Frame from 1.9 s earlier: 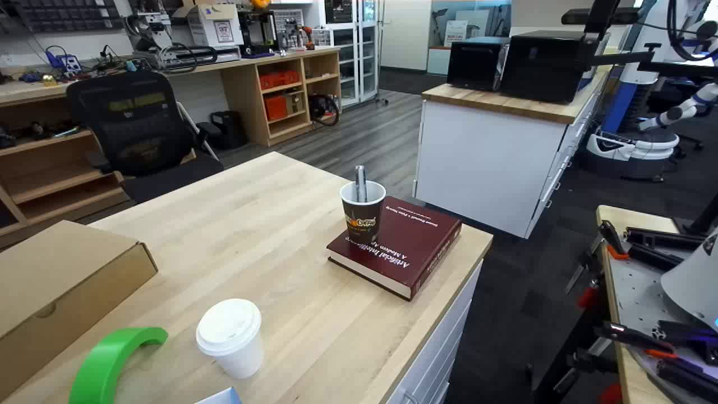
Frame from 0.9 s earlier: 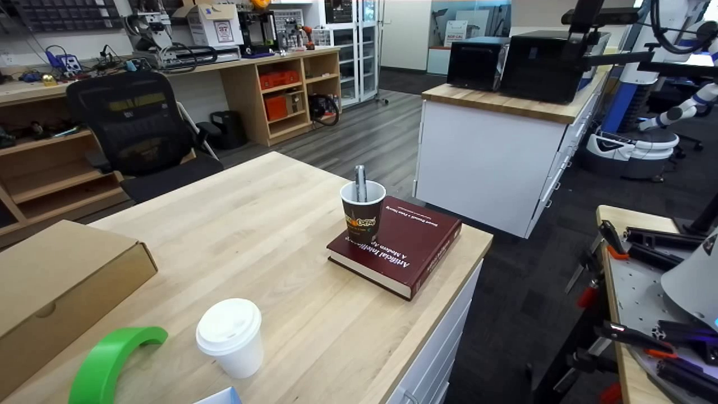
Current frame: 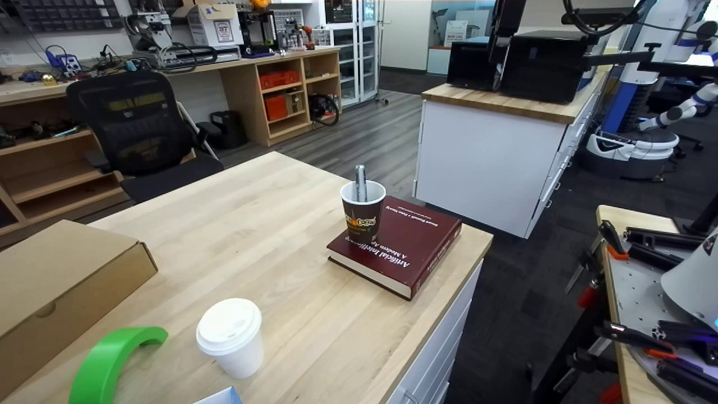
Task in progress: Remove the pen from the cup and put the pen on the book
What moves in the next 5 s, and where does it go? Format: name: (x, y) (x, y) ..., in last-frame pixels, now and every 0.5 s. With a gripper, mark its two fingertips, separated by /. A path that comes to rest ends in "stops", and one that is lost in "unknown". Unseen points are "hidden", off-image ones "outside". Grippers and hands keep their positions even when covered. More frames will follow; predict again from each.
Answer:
gripper: (492, 51)/(495, 62) (487, 52)/(491, 63) (463, 72)/(464, 83) (433, 93)/(436, 107) (406, 100)/(410, 115) (386, 110)/(389, 125) (381, 116)/(384, 132) (369, 147)/(373, 165) (360, 152)/(366, 170) (357, 158)/(363, 175) (357, 164)/(362, 180)

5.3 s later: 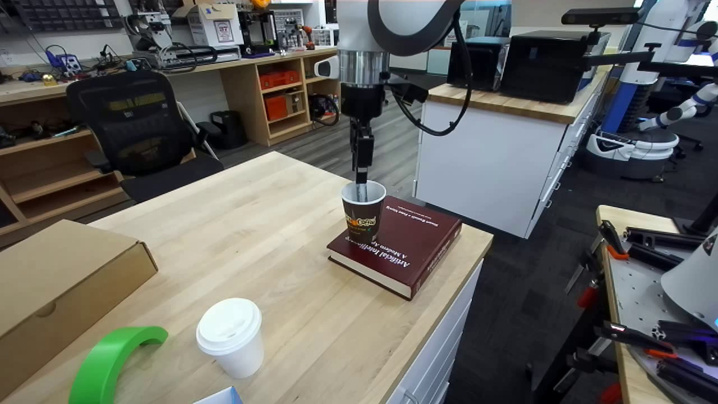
gray marker pen with black cap: (361, 200) (361, 200) (365, 200) (364, 186) (360, 153) (371, 126) (403, 142) (426, 174) (433, 204) (417, 219) (417, 219)
gripper: (357, 170)/(361, 182) (357, 177)/(358, 182) (360, 181)/(362, 186) (359, 161)/(362, 166) (356, 128)/(359, 133) (366, 95)/(369, 99) (398, 117)/(401, 120) (422, 157)/(425, 160) (431, 186)/(433, 188) (420, 188)/(425, 192) (415, 183)/(422, 189)

